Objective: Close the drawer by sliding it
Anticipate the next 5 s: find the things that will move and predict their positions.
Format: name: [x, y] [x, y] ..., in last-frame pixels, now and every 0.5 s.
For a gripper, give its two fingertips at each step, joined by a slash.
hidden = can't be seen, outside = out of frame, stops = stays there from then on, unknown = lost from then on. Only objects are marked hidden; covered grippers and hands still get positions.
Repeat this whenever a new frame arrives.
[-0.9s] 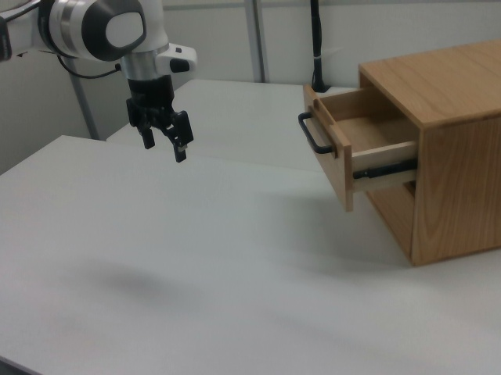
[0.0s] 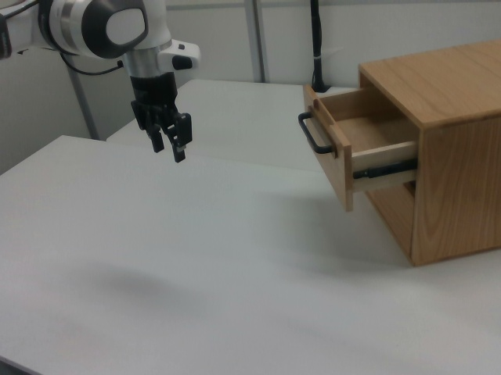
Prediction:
wooden drawer with black handle: [368, 141] [368, 141] [368, 141] [386, 138] [414, 133] [426, 131] stops
robot gripper: [159, 150]/[180, 159] [210, 147]/[227, 155] [262, 143]/[274, 150] [302, 141]/[316, 144] [337, 139]/[355, 138] [344, 132]/[363, 129] [333, 122]/[352, 118] [231, 140]/[245, 144] [189, 146]/[208, 155] [177, 148]/[204, 158] [168, 149]/[201, 160]

